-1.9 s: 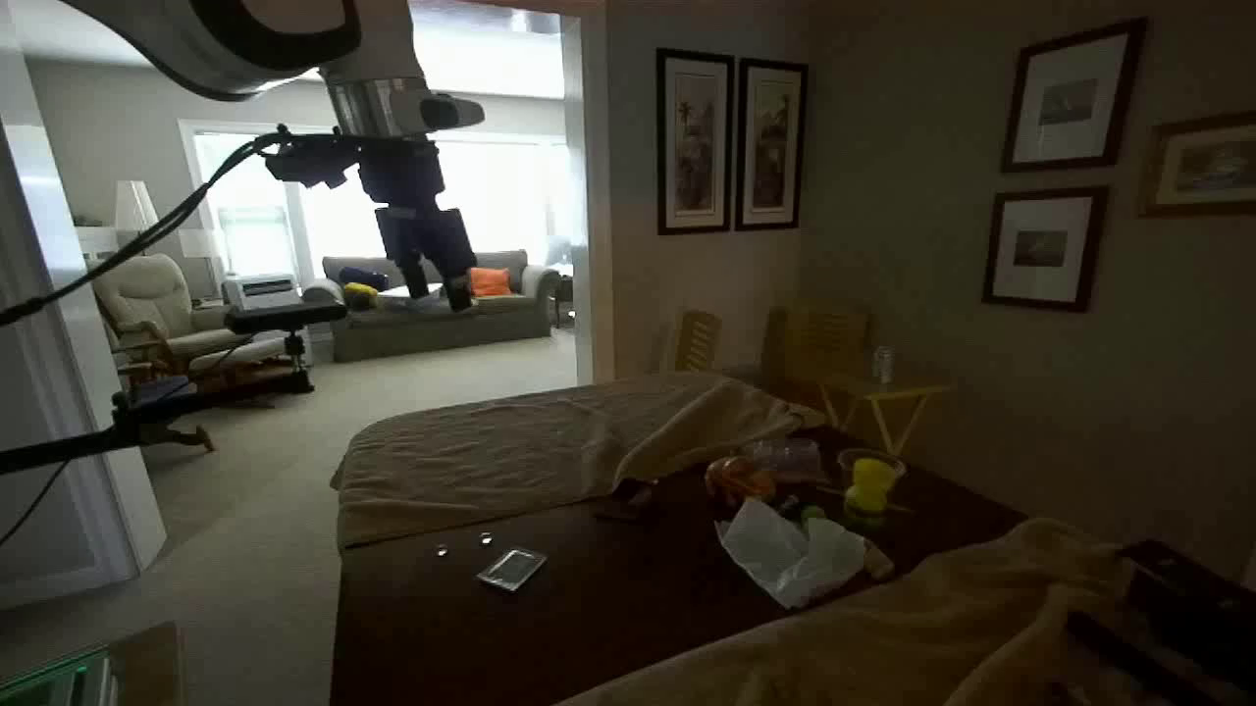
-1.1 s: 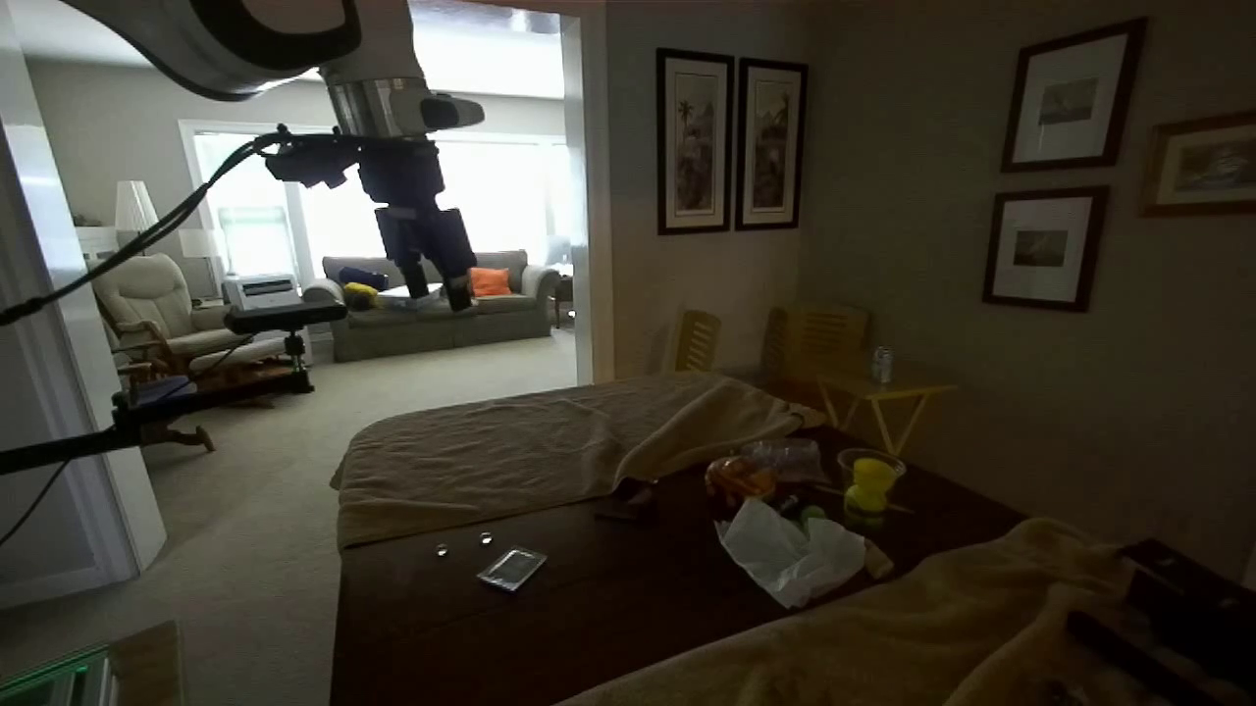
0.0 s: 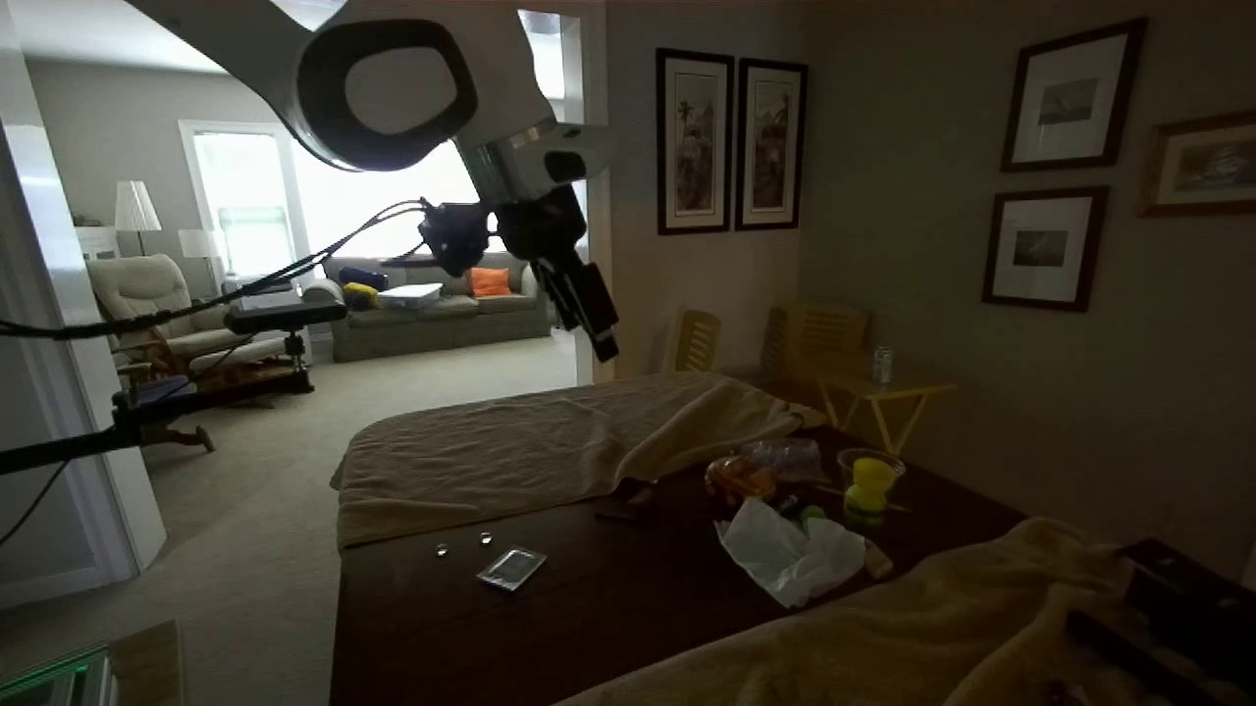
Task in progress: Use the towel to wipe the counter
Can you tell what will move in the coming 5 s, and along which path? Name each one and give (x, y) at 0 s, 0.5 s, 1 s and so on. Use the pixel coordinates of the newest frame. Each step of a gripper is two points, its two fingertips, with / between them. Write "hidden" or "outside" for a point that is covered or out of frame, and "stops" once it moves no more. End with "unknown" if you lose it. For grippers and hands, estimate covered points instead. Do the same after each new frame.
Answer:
gripper: (610, 355)/(578, 328) (622, 376)/(591, 345) (703, 474)/(676, 426) (753, 498)/(725, 448) (763, 503)/(741, 450) (793, 511)/(778, 455) (789, 517)/(772, 464) (813, 556)/(792, 504) (812, 547)/(791, 500) (794, 578)/(775, 532) (793, 582)/(780, 551)

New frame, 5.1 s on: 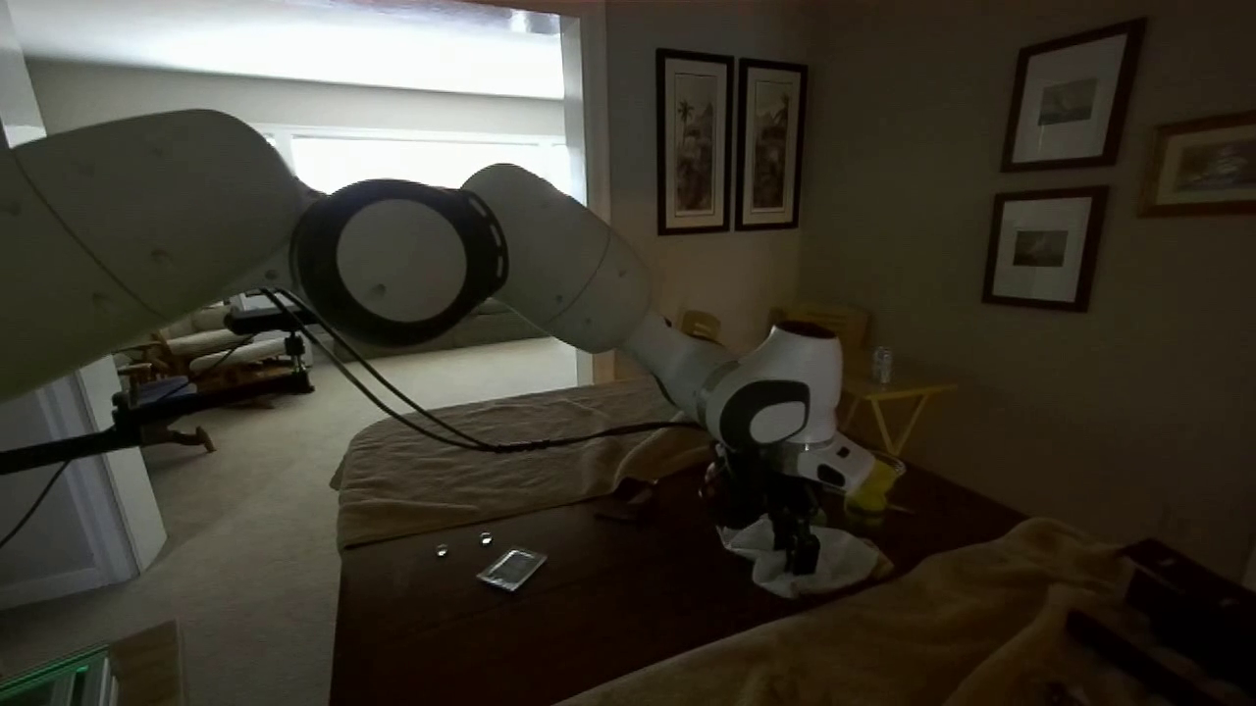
white paper towel: (803, 555) (767, 533) (732, 512) (728, 514) (824, 573) (743, 526) (756, 531) (800, 561) (732, 507) (753, 526) (785, 553)
small green ball: (813, 518) (813, 518) (813, 518) (813, 518) hidden (840, 531) stops
small white spoon: hidden hidden (779, 504) (781, 512) hidden (787, 510) (794, 512) hidden (807, 524) hidden hidden
gripper: (794, 579)/(783, 554) (788, 560)/(787, 559) (727, 520)/(726, 519) (722, 522)/(722, 521) (812, 587)/(812, 585) (733, 532)/(733, 531) (739, 538)/(739, 537) (793, 579)/(793, 578) (721, 512)/(721, 511) (766, 551)/(766, 550) (783, 572)/(782, 571)

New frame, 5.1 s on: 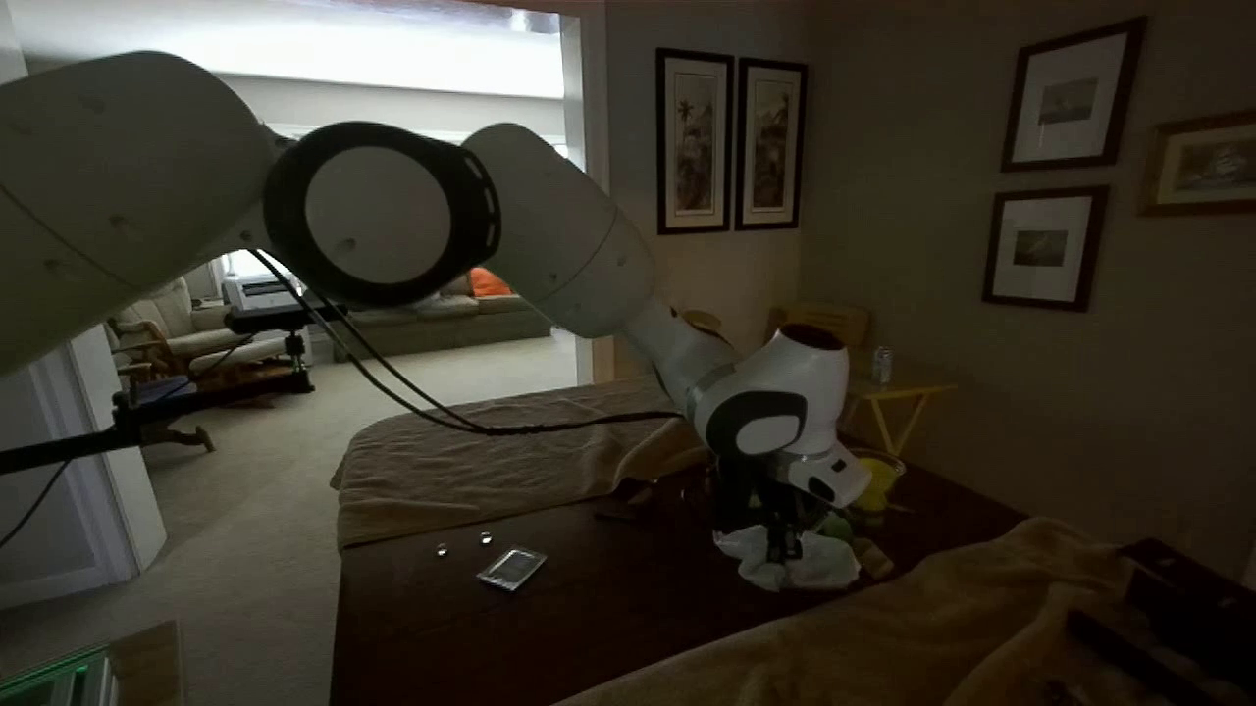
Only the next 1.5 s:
white paper towel: (789, 557) (741, 516) (754, 526) (754, 534)
gripper: (776, 566)/(776, 564) (728, 521)/(728, 520) (745, 515)/(740, 498) (763, 507)/(743, 470)

